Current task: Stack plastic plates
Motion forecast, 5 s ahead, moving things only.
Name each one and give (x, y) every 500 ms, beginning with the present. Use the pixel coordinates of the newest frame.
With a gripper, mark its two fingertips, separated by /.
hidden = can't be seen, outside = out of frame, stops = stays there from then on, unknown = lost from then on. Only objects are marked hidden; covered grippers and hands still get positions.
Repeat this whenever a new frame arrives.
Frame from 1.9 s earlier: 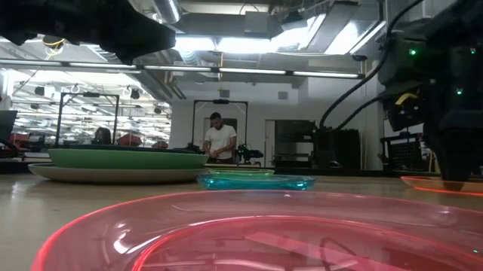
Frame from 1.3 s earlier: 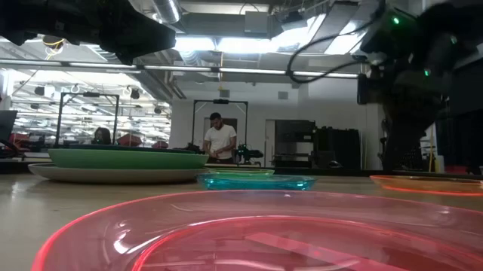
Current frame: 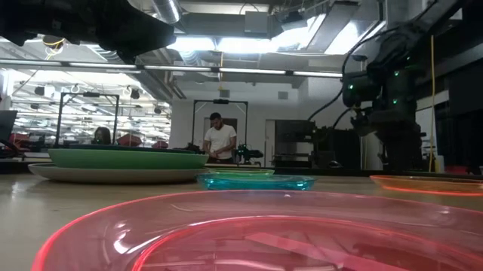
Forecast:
translucent orange plate: (436, 185) (436, 185) (405, 183) (391, 183) (373, 169) (353, 151) (307, 121) (266, 103) (241, 98) (223, 97) (205, 102)
robot's left gripper: (176, 39)/(174, 32) (176, 39)/(174, 32) (176, 39)/(174, 32) (176, 37)/(174, 30) (176, 36)/(174, 28) (176, 37)/(175, 30) (177, 36)/(175, 29) (177, 36)/(175, 29) (177, 32)/(175, 24) (176, 22)/(175, 15) (176, 21)/(175, 14)
robot's right gripper: (392, 170)/(397, 173) (393, 177)/(397, 182) (390, 179)/(390, 180) (383, 175)/(383, 175) (381, 167)/(381, 167) (354, 146)/(354, 146) (312, 120)/(312, 120) (285, 105)/(285, 105) (266, 103)/(266, 103) (250, 97)/(250, 97) (240, 98)/(240, 98)

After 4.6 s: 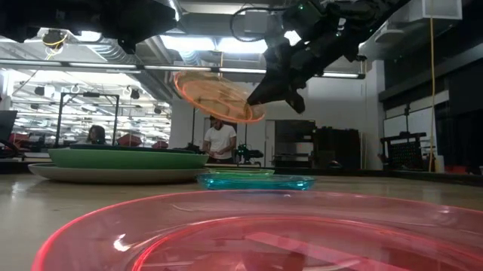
translucent orange plate: (220, 96) (202, 104) hidden hidden hidden hidden hidden hidden hidden hidden hidden
robot's left gripper: (176, 22)/(175, 15) (176, 19)/(175, 12) (176, 11)/(175, 3) (176, 11)/(175, 4) (173, 18)/(170, 10) (174, 23)/(172, 16) (174, 23)/(172, 17) (174, 21)/(172, 14) (175, 23)/(173, 16) stops
robot's right gripper: (249, 98)/(249, 98) (233, 103)/(234, 103) (197, 120)/(197, 120) (183, 135)/(183, 136) (202, 130)/(209, 136) (248, 131)/(252, 134) (260, 141)/(261, 142) (267, 154)/(265, 150) (268, 157)/(267, 152) (261, 155)/(259, 145) (248, 163)/(247, 155)

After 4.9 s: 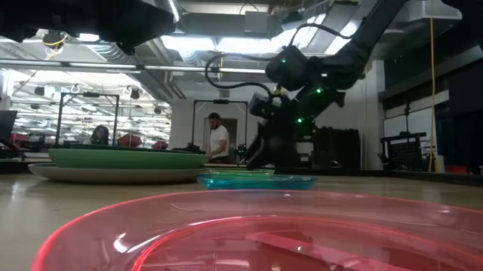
translucent lime green plate: (241, 174) (241, 174) (241, 174) (241, 174) (245, 174) (242, 161) (226, 141) (203, 116) (165, 113) (143, 136) hidden
robot's left gripper: (175, 27)/(173, 20) (175, 28)/(173, 21) (175, 28)/(173, 21) (175, 28)/(173, 21) (175, 28)/(173, 21) (175, 26)/(173, 19) (174, 17)/(172, 9) outside stops
robot's right gripper: (246, 162)/(245, 153) (250, 167)/(250, 161) (247, 174)/(247, 168) (248, 178)/(249, 175) (248, 173)/(248, 173) (241, 154)/(241, 154) (228, 125)/(228, 125) (212, 100)/(212, 100) (171, 99)/(171, 99) (149, 134)/(149, 134) (152, 138)/(152, 137)

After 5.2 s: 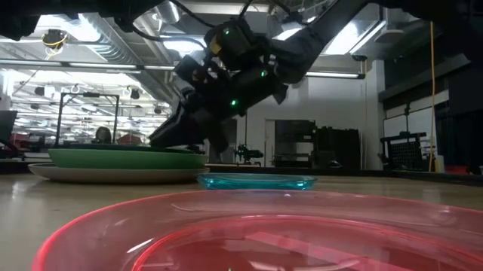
translucent blue plate: (257, 182) (257, 182) (257, 182) (257, 182) (257, 182) (257, 182) (255, 182) (256, 181) (257, 173) (250, 149) (227, 124)
robot's left gripper: outside outside outside outside outside stops
robot's right gripper: (152, 136)/(153, 132) (188, 111)/(186, 110) (254, 118)/(251, 117) (320, 153)/(319, 153) (315, 154)/(312, 154) (321, 172)/(298, 168) (307, 186)/(289, 179) (298, 187)/(296, 186) (289, 177)/(288, 177) (274, 144)/(274, 144) (244, 108)/(244, 108)

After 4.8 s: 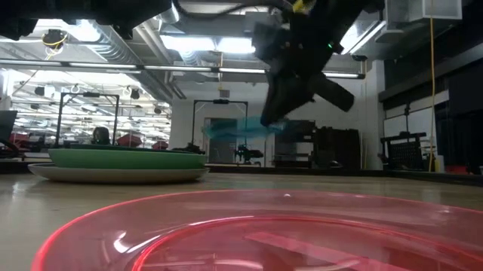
translucent blue plate: (245, 129) (200, 117) (156, 120) (151, 139) (147, 139) (149, 135) hidden hidden hidden hidden hidden
translucent pink plate: (291, 247) (291, 247) (291, 247) (291, 247) (291, 247) (291, 247) (291, 247) (291, 247) (291, 247) (291, 247) (307, 244)
robot's left gripper: (171, 2)/outside (171, 2)/outside (171, 3)/outside (171, 3)/outside (171, 4)/outside (171, 4)/outside (171, 11)/(168, 3) (171, 10)/(168, 1) outside (167, 9)/outside (172, 39)/(165, 25)
robot's right gripper: (265, 122)/(265, 121) (218, 106)/(218, 106) (172, 116)/(172, 115) (162, 137)/(162, 136) (157, 133)/(157, 132) (157, 130)/(157, 128) (165, 109)/(169, 99) (259, 73)/(252, 77) (310, 88)/(294, 100) (317, 166)/(303, 174) (302, 194)/(292, 201)

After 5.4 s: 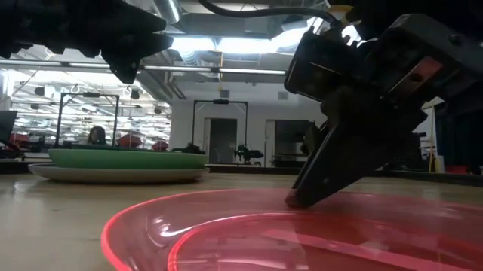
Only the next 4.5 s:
translucent pink plate: (321, 241) (330, 220) (324, 194) (257, 148) (205, 119) (178, 116) (150, 113) (147, 140) hidden hidden
robot's left gripper: (173, 41)/(166, 28) (173, 42)/(166, 29) (175, 28)/(168, 14) (169, 2)/outside outside outside outside outside outside (184, 22)/(181, 13)
robot's right gripper: (305, 205)/(296, 210) (299, 205)/(299, 205) (270, 135)/(270, 135) (247, 115)/(247, 115) (228, 96)/(228, 96) (211, 85)/(211, 85) (183, 93)/(183, 93) (178, 123)/(179, 124) (180, 90)/(186, 94) (247, 42)/(248, 47)

